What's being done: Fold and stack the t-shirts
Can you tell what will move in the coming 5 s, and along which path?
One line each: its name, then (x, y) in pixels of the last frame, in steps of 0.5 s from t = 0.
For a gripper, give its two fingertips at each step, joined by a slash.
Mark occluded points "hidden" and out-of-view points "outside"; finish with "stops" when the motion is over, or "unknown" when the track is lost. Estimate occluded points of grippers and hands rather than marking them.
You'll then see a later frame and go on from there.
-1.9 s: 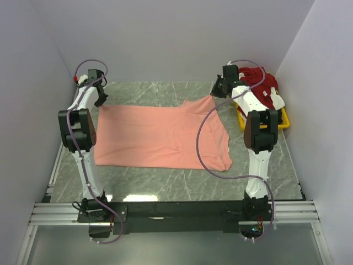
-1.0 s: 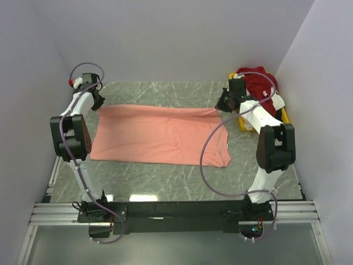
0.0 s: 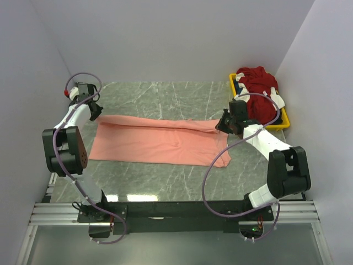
robot's left gripper: (97, 115)/(97, 115) (96, 119)/(96, 119) (97, 127)/(97, 127) (89, 129)/(94, 119) (110, 128)/(117, 120) (116, 130)/(124, 122) (117, 133)/(125, 126) (116, 134)/(124, 126) (117, 136)/(124, 129) (120, 138)/(127, 131) (139, 140)/(148, 135)
robot's right gripper: (216, 127)/(216, 127) (214, 133)/(214, 133) (215, 142)/(215, 142) (211, 135)/(217, 137) (192, 123)/(198, 124) (188, 126)/(195, 127) (189, 126)/(192, 126) (189, 128)/(189, 128) (183, 137)/(183, 137) (182, 150)/(183, 150) (191, 133)/(199, 135)

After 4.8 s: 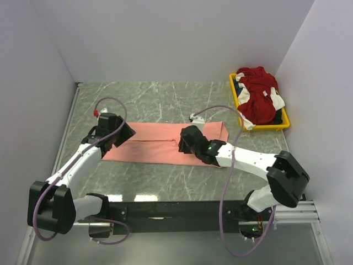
robot's left gripper: (127, 139)/(135, 132) (168, 135)/(179, 133) (179, 143)/(189, 144) (184, 144)/(185, 144) (180, 148)/(180, 148) (178, 148)/(178, 148) (177, 145)/(184, 146) (178, 149)/(185, 149) (178, 152)/(184, 152) (176, 152)/(180, 152) (178, 151)/(178, 151)
robot's right gripper: (180, 144)/(186, 144) (212, 130)/(218, 133) (210, 134)/(216, 136) (209, 137)/(215, 139) (209, 137)/(215, 139) (208, 145)/(213, 147) (204, 152)/(209, 154) (205, 155)/(210, 156) stops

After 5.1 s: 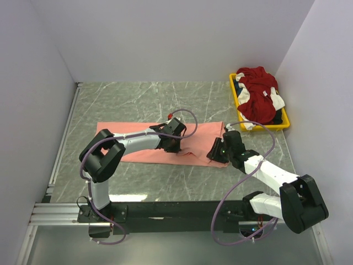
pink t-shirt: (160, 144) (160, 144) (160, 144) (160, 144) (160, 144) (160, 144) (160, 145) (160, 149) (161, 155) stops
robot's left gripper: (178, 151)/(178, 151) (175, 149)/(175, 149) (172, 144)/(175, 144) (189, 143)/(191, 143) (187, 156)/(189, 156) (157, 140)/(160, 140) (148, 153)/(149, 153) (158, 160)/(159, 160) (180, 164)/(181, 164) (181, 148)/(185, 147) (186, 117)/(196, 118)
robot's right gripper: (207, 155)/(212, 157) (209, 156)/(214, 157) (209, 150)/(215, 152) (206, 152)/(210, 153) (208, 159)/(211, 161) (200, 142)/(204, 144) (198, 144)/(202, 145) (193, 129)/(198, 130) (178, 114)/(182, 115) (183, 102)/(190, 103) (212, 110)/(219, 113)

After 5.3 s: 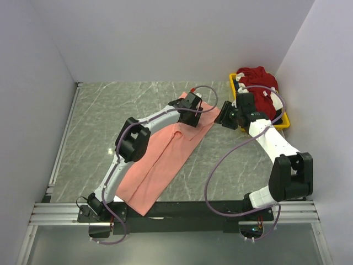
pink t-shirt: (163, 153) (155, 144) (150, 137) (150, 136) (149, 135) (149, 135) (150, 135) (157, 136) (162, 137) stops
robot's left gripper: (182, 120)/(194, 124) (169, 111)/(180, 109) (152, 101)/(161, 92) (147, 104)/(156, 96) (116, 151)/(123, 143) (113, 154)/(120, 145) (117, 154)/(123, 146) (140, 159)/(148, 153) (138, 181)/(146, 175) (141, 190)/(147, 186) (145, 190)/(145, 190)
robot's right gripper: (215, 121)/(222, 124) (214, 122)/(221, 125) (211, 123)/(218, 126) (193, 140)/(200, 142) (173, 179)/(179, 179) (163, 193)/(170, 193) (163, 191)/(163, 191) (187, 186)/(187, 186) (191, 189)/(191, 189) stops

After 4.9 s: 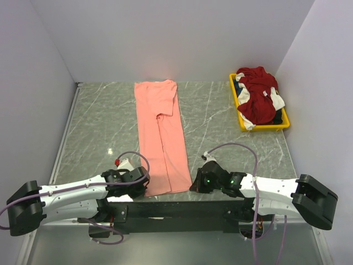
pink t-shirt: (162, 137) (163, 141) (162, 140) (162, 130) (162, 123) (162, 119) stops
robot's left gripper: (146, 190)/(146, 190) (144, 192)/(144, 192) (147, 187)/(147, 187) (147, 160)/(147, 160) (146, 136)/(146, 136) (148, 127)/(148, 127) (142, 125)/(142, 125) (139, 124)/(145, 118) (147, 118)/(147, 118) (153, 115)/(153, 115) (150, 116)/(150, 116)
robot's right gripper: (191, 189)/(191, 189) (193, 193)/(193, 193) (189, 188)/(189, 188) (184, 159)/(184, 159) (179, 130)/(179, 130) (182, 120)/(182, 120) (179, 116)/(179, 116) (177, 118)/(183, 118) (174, 113)/(178, 113) (165, 115)/(168, 116) (176, 112)/(179, 113)

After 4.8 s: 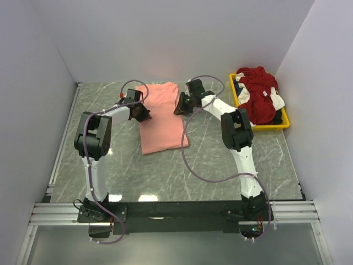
robot's left gripper: (150, 117)/(150, 117) (149, 113)/(152, 110) (161, 131)/(161, 131) (161, 147)/(162, 147) (157, 143)/(158, 142) (148, 153)/(148, 153) (142, 153)/(144, 151) (142, 160)/(147, 156) (145, 160)/(148, 156) (144, 159)/(145, 158) (144, 159)/(144, 159)
robot's right gripper: (174, 113)/(176, 113) (178, 109)/(181, 110) (166, 130)/(169, 131) (185, 149)/(187, 150) (182, 140)/(185, 141) (179, 149)/(182, 150) (186, 149)/(189, 151) (189, 151)/(194, 152) (186, 151)/(191, 153) (186, 152)/(188, 153) (188, 156)/(188, 156)

